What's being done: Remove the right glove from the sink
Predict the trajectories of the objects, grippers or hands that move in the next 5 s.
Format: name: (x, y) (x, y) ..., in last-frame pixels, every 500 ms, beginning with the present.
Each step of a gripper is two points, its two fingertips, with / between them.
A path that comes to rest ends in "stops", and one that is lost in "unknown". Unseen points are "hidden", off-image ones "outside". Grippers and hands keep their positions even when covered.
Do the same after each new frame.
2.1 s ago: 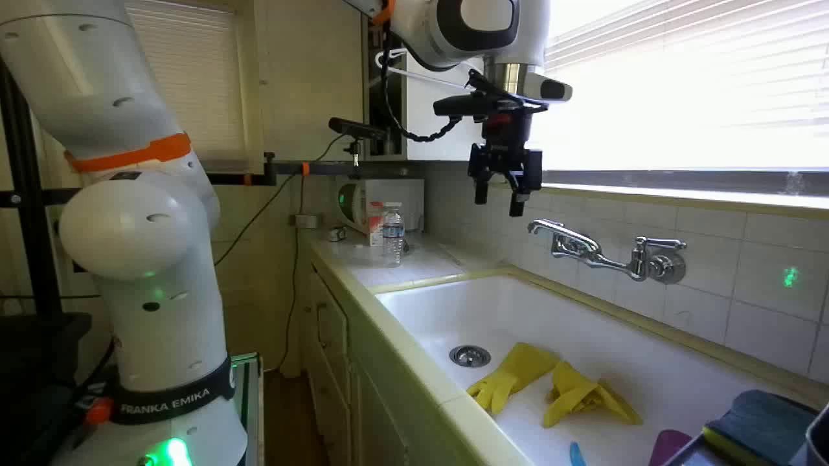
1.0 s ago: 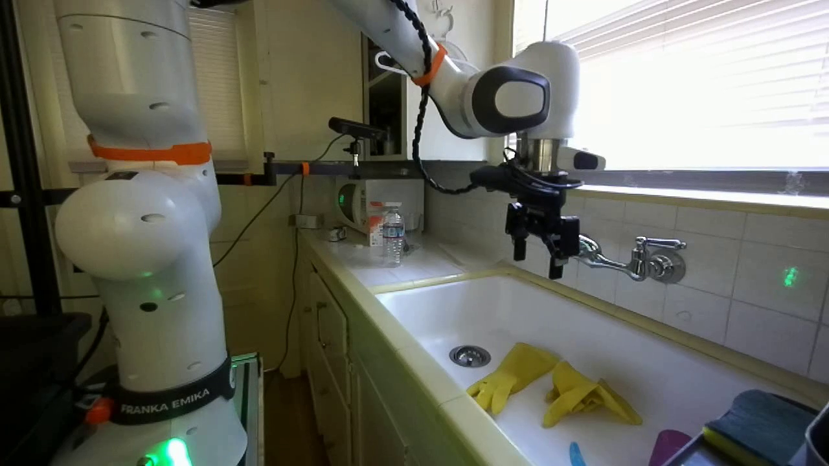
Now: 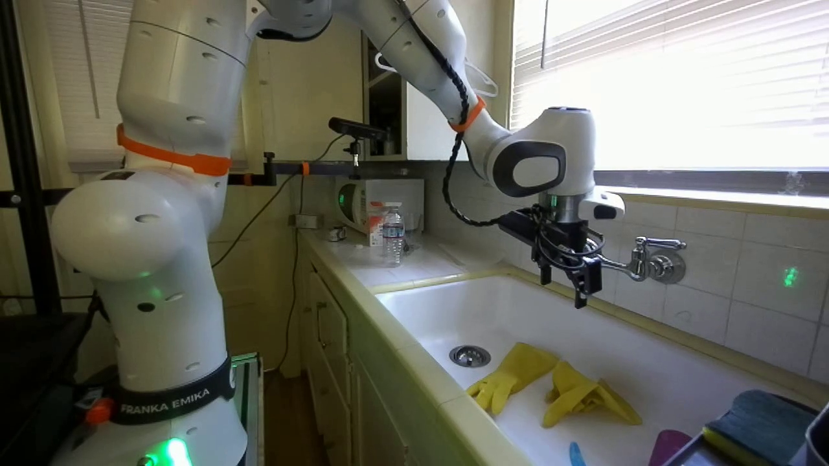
gripper: (579, 306)/(546, 285) (578, 315)/(544, 295) (586, 349)/(550, 327) (596, 377)/(559, 350) (602, 377)/(569, 349) (622, 393)/(595, 361) (617, 393)/(596, 360) (614, 406)/(594, 371) (604, 398)/(595, 381) (605, 392)/(604, 391) (608, 379)/(607, 379)

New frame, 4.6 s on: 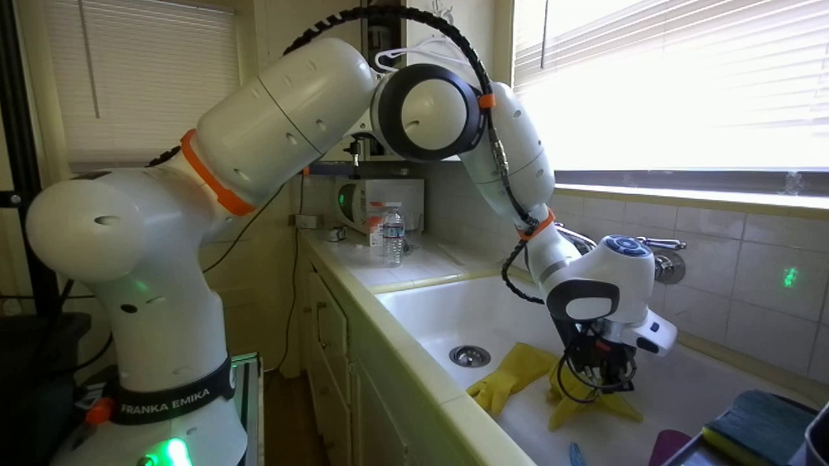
yellow rubber glove: (588, 393) (587, 386) (581, 378) (576, 369) (570, 359) (564, 344) (540, 324) (511, 315) (504, 308) (496, 301) (491, 305)
gripper: (606, 392)/(606, 391) (607, 375)/(606, 374) (599, 358)/(598, 358) (587, 343)/(586, 343) (584, 322)/(584, 322) (578, 307)/(577, 307) (555, 290)/(554, 289) (523, 279)/(522, 279) (499, 269)/(499, 268) (509, 261)/(509, 261) (503, 269)/(503, 268)

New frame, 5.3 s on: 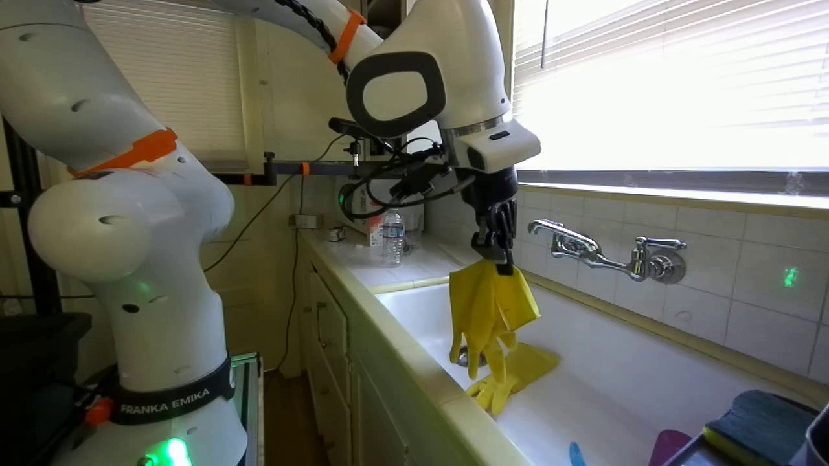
yellow rubber glove: (488, 312) (480, 313) (472, 314) (457, 315) (437, 317) (427, 340) (452, 362) (480, 383) (504, 402) (503, 405) (495, 412)
gripper: (505, 274)/(506, 274) (505, 274)/(506, 274) (496, 280)/(496, 280) (476, 279)/(476, 278) (451, 272)/(451, 272) (442, 297)/(443, 296) (465, 332)/(466, 331) (508, 354)/(508, 353) (543, 367)/(543, 366) (547, 377)/(547, 376) (537, 389)/(537, 388)

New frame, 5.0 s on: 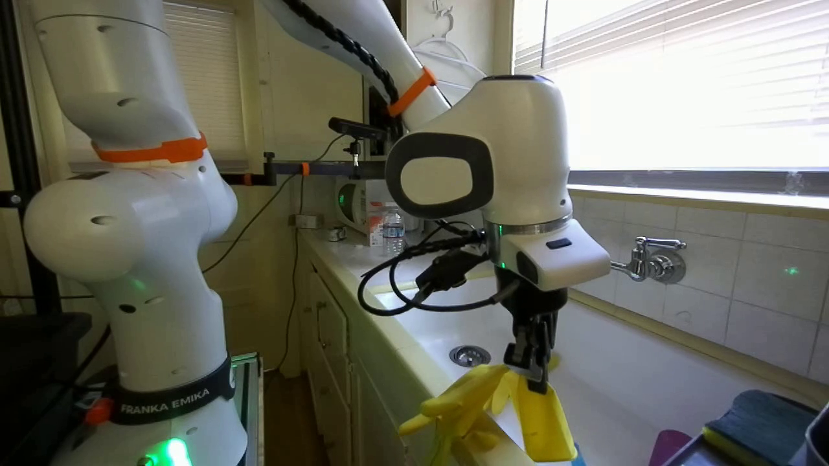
yellow rubber glove: (495, 412) (490, 423) (488, 430) (498, 425) (510, 422) (513, 415) (506, 409) (500, 395) (480, 391) (449, 384) (446, 384)
gripper: (537, 389)/(537, 388) (527, 409)/(527, 408) (531, 419)/(532, 418) (548, 418)/(549, 417) (569, 399)/(570, 398) (560, 387)/(560, 386) (543, 379)/(543, 378) (533, 352)/(533, 351) (498, 344)/(499, 343) (464, 338)/(464, 338) (462, 337)/(462, 336)

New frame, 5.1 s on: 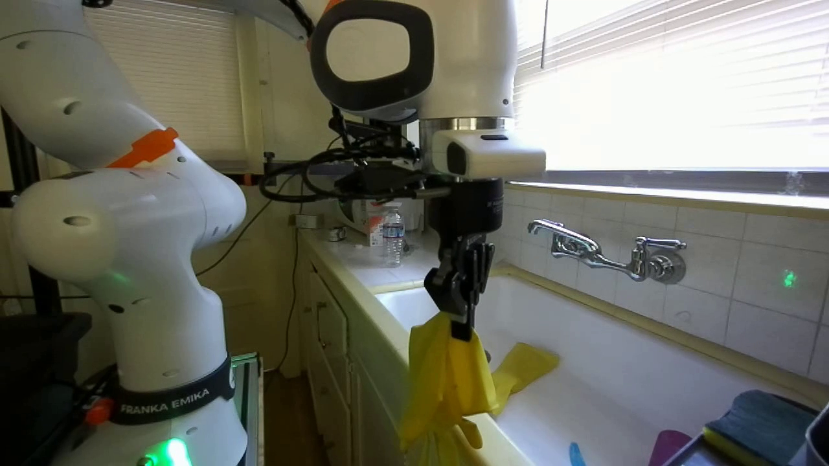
yellow rubber glove: (446, 384) (441, 399) (459, 411) (489, 416) (519, 409) (511, 414) (503, 419) (494, 430) (486, 436) (493, 440) (494, 442)
gripper: (462, 339)/(462, 338) (455, 357)/(456, 356) (485, 373)/(485, 373) (527, 380)/(528, 379) (557, 365)/(557, 364) (550, 364)/(550, 363) (534, 383)/(535, 382) (528, 402)/(528, 402) (521, 421)/(522, 420) (541, 425)/(542, 424) (549, 433)/(552, 429)

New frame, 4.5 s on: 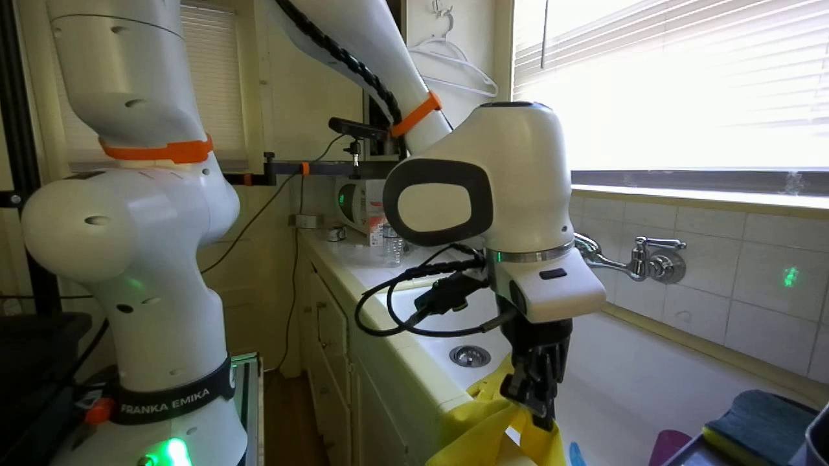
gripper: (542, 425)/(543, 424) (549, 435)/(553, 429) (545, 448)/(567, 413) (540, 451)/(569, 403) (537, 426)/(563, 382) (535, 375)/(549, 338) (526, 340)/(530, 310) (527, 340)/(530, 310) (529, 335)/(529, 306) (524, 333)/(518, 306) (522, 333)/(506, 311)

